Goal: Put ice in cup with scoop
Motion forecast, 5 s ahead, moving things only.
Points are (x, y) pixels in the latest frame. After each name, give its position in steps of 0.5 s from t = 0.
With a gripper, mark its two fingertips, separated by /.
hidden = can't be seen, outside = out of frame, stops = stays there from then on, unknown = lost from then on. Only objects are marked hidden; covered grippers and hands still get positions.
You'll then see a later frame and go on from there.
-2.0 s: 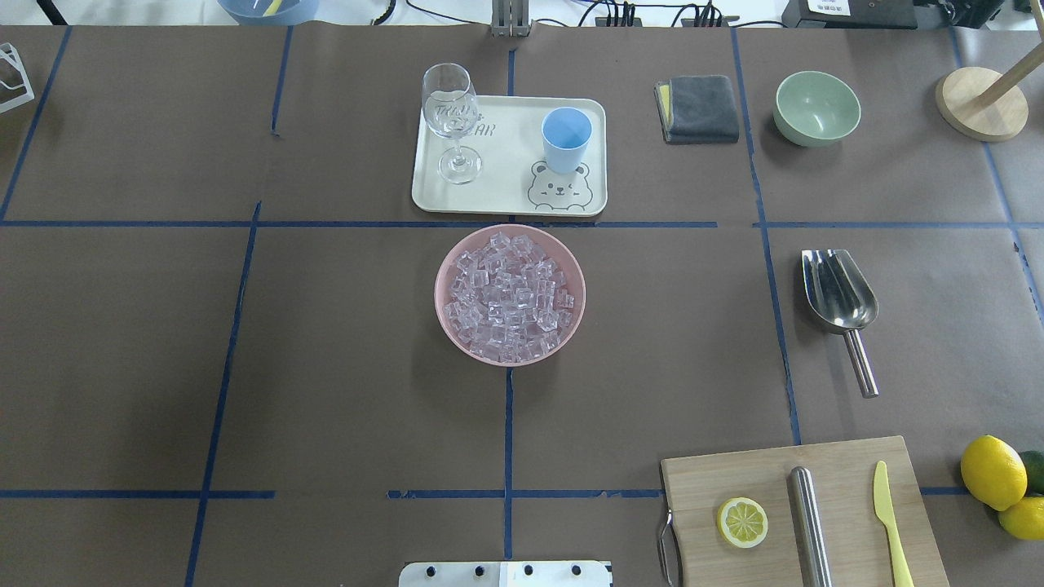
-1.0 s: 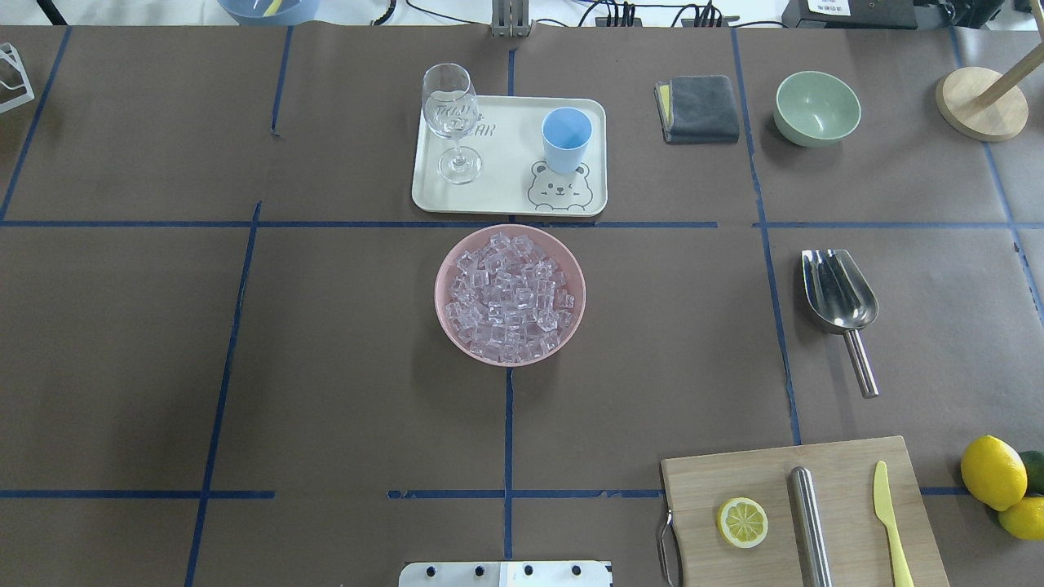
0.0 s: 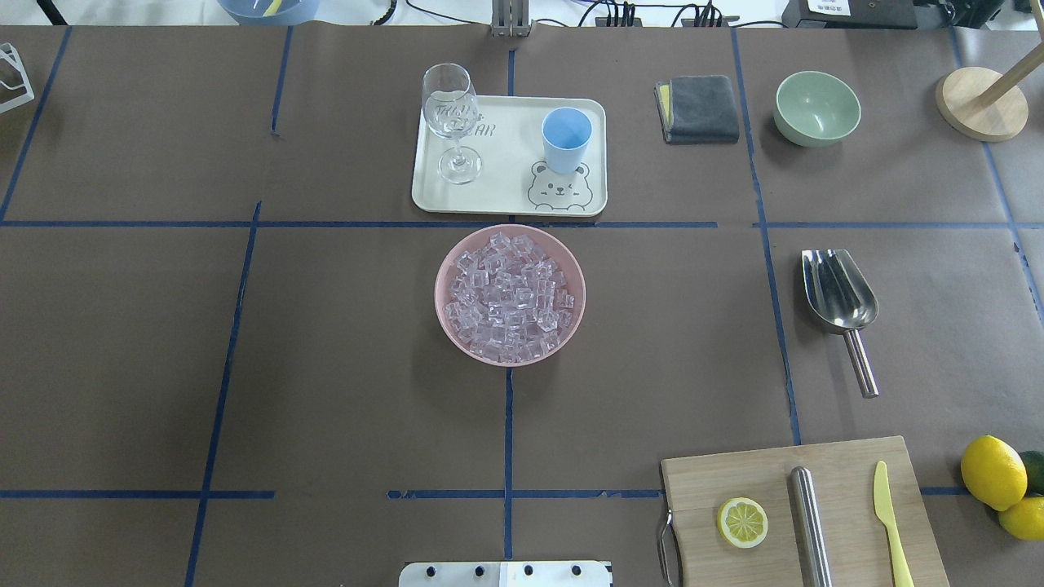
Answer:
metal ice scoop: (842, 310) (842, 310) (842, 310) (842, 310) (842, 310) (842, 310) (842, 310) (840, 309) (835, 308) (827, 306) (807, 298)
robot's left gripper: outside outside (209, 229)/(200, 290) (368, 267)/(361, 329) (400, 284)/(395, 344) (416, 276)/(414, 335) stops
robot's right gripper: outside outside (1028, 275)/outside (947, 299)/(1005, 288) (917, 349)/(976, 342) (868, 373)/(930, 372) (837, 370)/(900, 368) (820, 365)/(880, 363) (821, 367)/(867, 364) (833, 365)/(847, 364) (818, 367)/(832, 363)

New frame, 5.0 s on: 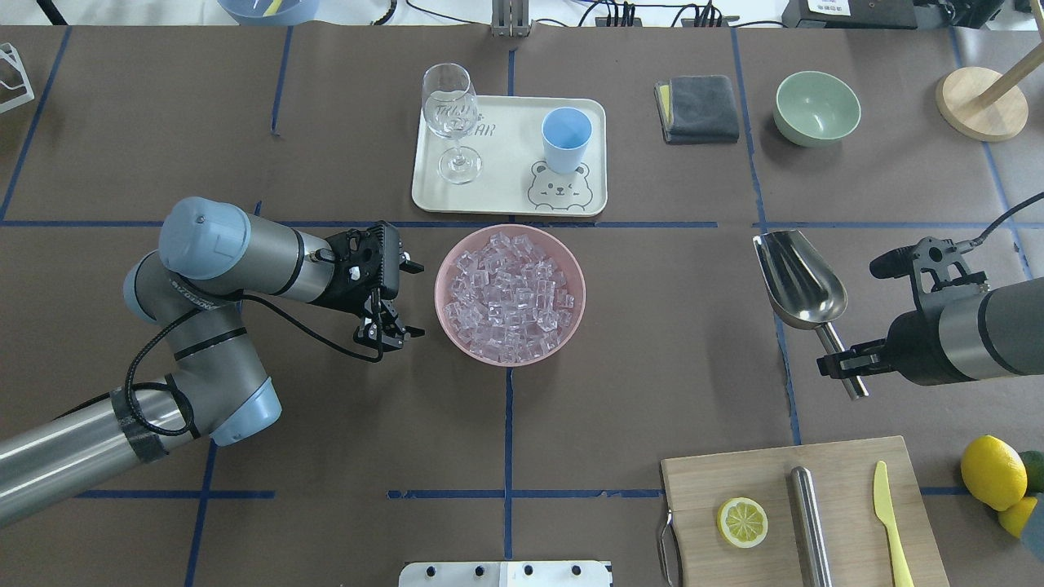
metal ice scoop: (807, 298) (739, 294) (692, 289) (649, 283) (616, 280) (610, 282) (605, 286) (591, 299) (585, 300) (588, 295) (576, 302)
robot's right gripper: (818, 367)/(832, 363) (774, 370)/(785, 362) (705, 352)/(716, 342) (680, 336)/(691, 324) (676, 322)/(686, 307) (655, 306)/(663, 289) (660, 303)/(665, 285) (649, 332)/(652, 314) (637, 336)/(641, 320) (640, 318)/(646, 303) (636, 327)/(642, 313)

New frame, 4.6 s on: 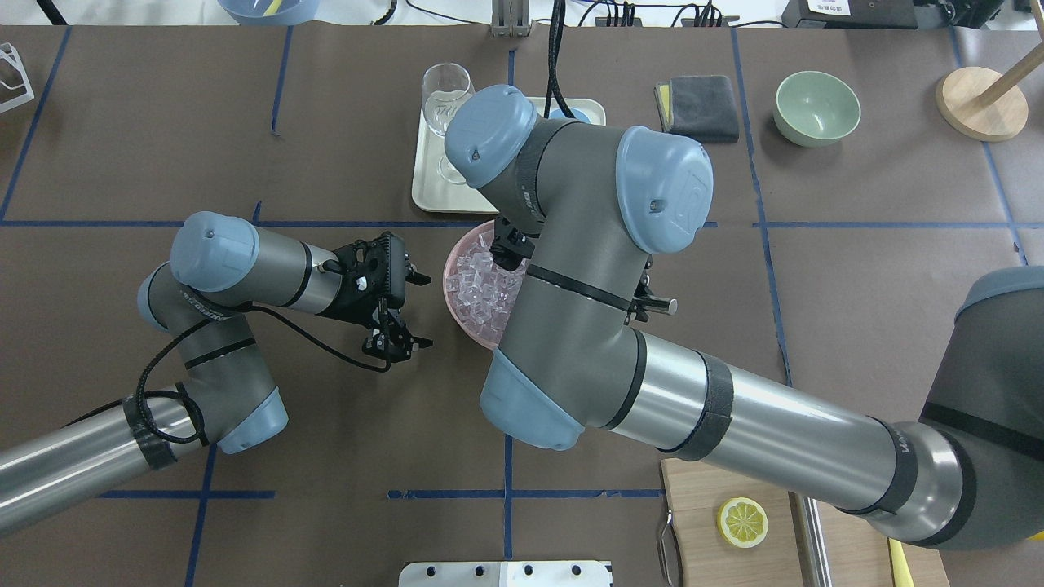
metal ice scoop: (589, 293) (574, 303) (561, 311) (555, 315) (548, 319) (537, 316) (525, 314) (544, 293) (576, 266) (599, 194) (601, 145)
robot's right gripper: (640, 318)/(646, 303) (635, 329)/(641, 315) (625, 339)/(632, 326) (614, 346)/(622, 333) (610, 357)/(618, 345) (594, 362)/(603, 351) (580, 370)/(590, 359) (577, 373)/(589, 362) (623, 334)/(635, 325) (639, 261)/(653, 254) (635, 218)/(648, 210)

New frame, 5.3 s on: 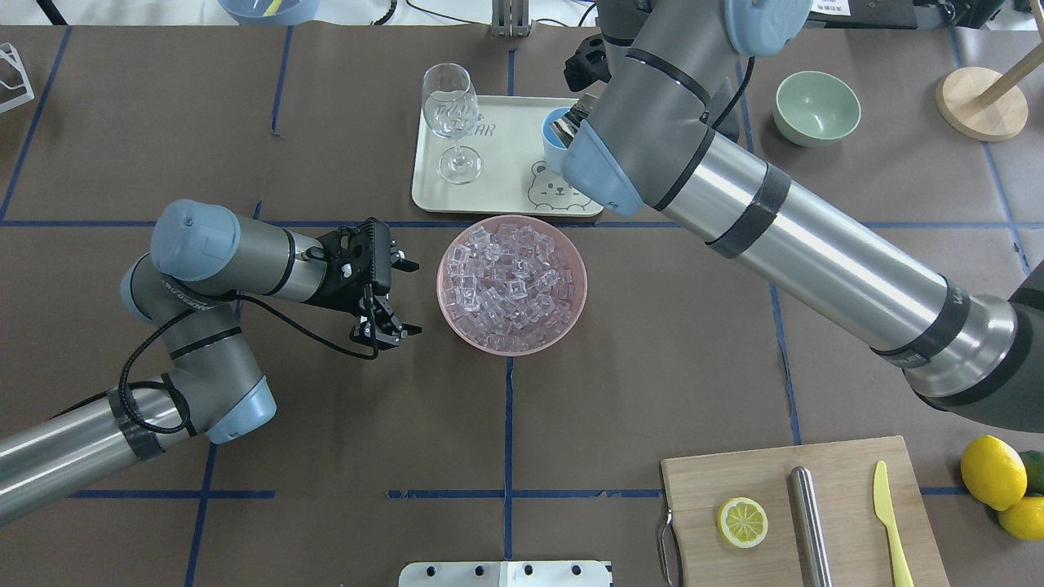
metal ice scoop: (615, 129) hidden hidden hidden hidden hidden (754, 191) (793, 240) (819, 279) (815, 291) (811, 303)
robot's left gripper: (412, 275)/(413, 332) (411, 276)/(412, 333) (411, 277)/(412, 333) (411, 277)/(412, 334) (410, 276)/(411, 333) (396, 260)/(398, 317) (376, 257)/(378, 317) (353, 248)/(353, 309) (327, 245)/(323, 305) stops
robot's right gripper: (656, 207)/(668, 198) (681, 193)/(693, 183) (693, 183)/(703, 172) (694, 171)/(703, 159) (702, 170)/(711, 158) (743, 213)/(754, 202) (791, 267)/(806, 260) (821, 314)/(838, 311) (828, 357)/(844, 355) (824, 372)/(839, 371) (818, 372)/(833, 370)

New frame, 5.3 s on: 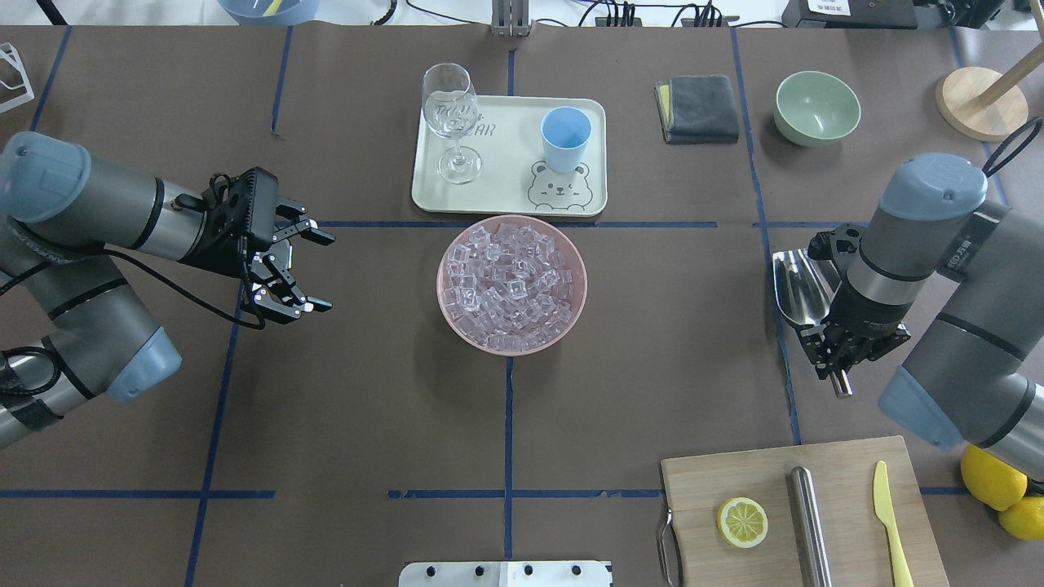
metal ice scoop: (809, 310) (812, 314) (815, 316) (825, 316) stops
robot's left gripper: (329, 248)/(326, 308) (330, 248)/(326, 308) (331, 247)/(328, 307) (332, 247)/(328, 307) (331, 247)/(328, 307) (322, 240)/(320, 299) (232, 199)/(242, 252) (38, 228)/(64, 274) outside outside outside
robot's right gripper: (819, 375)/(834, 374) (819, 382)/(834, 382) (819, 381)/(834, 382) (822, 380)/(837, 381) (817, 380)/(842, 381) (802, 349)/(867, 353) (855, 279)/(922, 286) (960, 232)/(1025, 232) outside outside outside

